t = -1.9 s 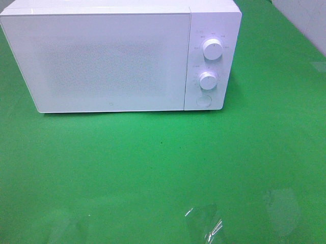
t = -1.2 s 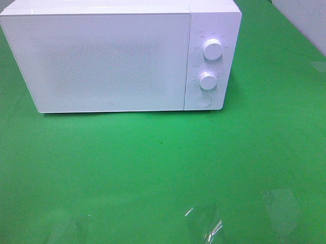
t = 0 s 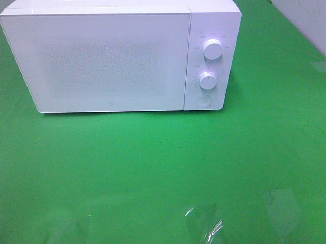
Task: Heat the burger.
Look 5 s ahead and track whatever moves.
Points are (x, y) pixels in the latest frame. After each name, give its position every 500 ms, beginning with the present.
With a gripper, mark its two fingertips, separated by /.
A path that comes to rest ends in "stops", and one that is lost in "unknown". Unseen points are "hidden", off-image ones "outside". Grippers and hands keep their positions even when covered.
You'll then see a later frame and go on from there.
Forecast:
black robot gripper: outside outside outside (303, 67)/(325, 68) (251, 77)/(270, 76) (210, 84)/(226, 82) (204, 84)/(223, 83) (198, 85)/(220, 84) (197, 82)/(219, 82) (197, 84)/(218, 83) (199, 81)/(217, 80)

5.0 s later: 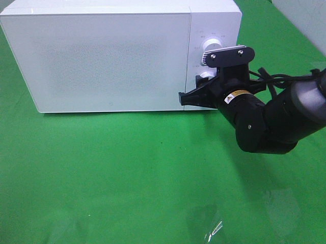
black robot gripper: (199, 81)/(217, 80) (200, 81)/(216, 80) (204, 78)/(213, 85) (208, 75)/(211, 89) (207, 70)/(207, 93) (198, 66)/(197, 90) (191, 79)/(194, 89) (218, 90)/(241, 92) (261, 82)/(299, 82) outside outside

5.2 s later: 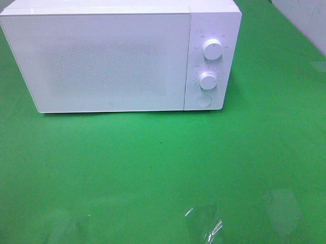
black robot gripper: outside outside outside outside outside outside outside (264, 76)/(269, 76) (216, 105)/(221, 105) (201, 103)/(204, 104) (200, 102)/(202, 105)

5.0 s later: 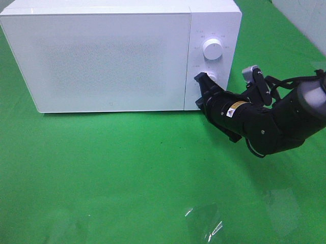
white microwave door: (101, 63) (101, 63) (101, 63) (101, 64) (100, 68) (79, 97) (57, 112) (56, 112) stops
black robot gripper: (200, 102)/(202, 105) (202, 99)/(204, 102) (203, 99)/(204, 102) (202, 100)/(203, 103) (200, 100)/(202, 103) (200, 100)/(202, 103) (212, 90)/(214, 94) (205, 92)/(209, 93) (197, 92)/(202, 92) (184, 88)/(192, 88) (164, 83)/(173, 84)

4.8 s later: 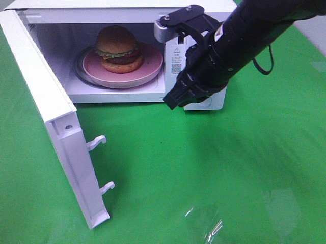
black robot gripper: (176, 85)/(185, 85) (147, 79)/(154, 83) (123, 75)/(128, 82) (125, 78)/(128, 88) (126, 81)/(128, 93) (128, 78)/(128, 92) (131, 72)/(130, 87) (137, 74)/(134, 90) (138, 77)/(135, 91) (138, 78)/(136, 90) (138, 80)/(136, 89)

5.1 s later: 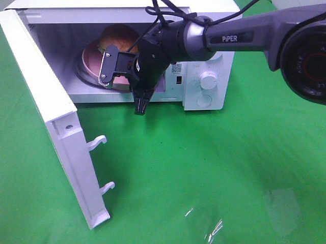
pink plate: (122, 65) (122, 63) (121, 67) (122, 66) (118, 66) (115, 67) (118, 72) (141, 84) (186, 97) (252, 110) (294, 125)
burger top bun with lettuce, tomato and cheese: (120, 41) (121, 40) (120, 43) (125, 42) (134, 43) (141, 46) (143, 49) (144, 53) stops
burger bottom bun with patty: (122, 59) (123, 59) (122, 62) (126, 61) (133, 59) (138, 58) (140, 63) (161, 73) (203, 84) (273, 100) (320, 118)
black robot gripper: (138, 80)/(137, 88) (139, 79)/(138, 85) (140, 83)/(139, 89) (141, 82)/(141, 87) (144, 83)/(143, 89) (146, 85)/(145, 91) (150, 90)/(149, 96) (178, 100)/(177, 106) (231, 108)/(229, 115) outside outside

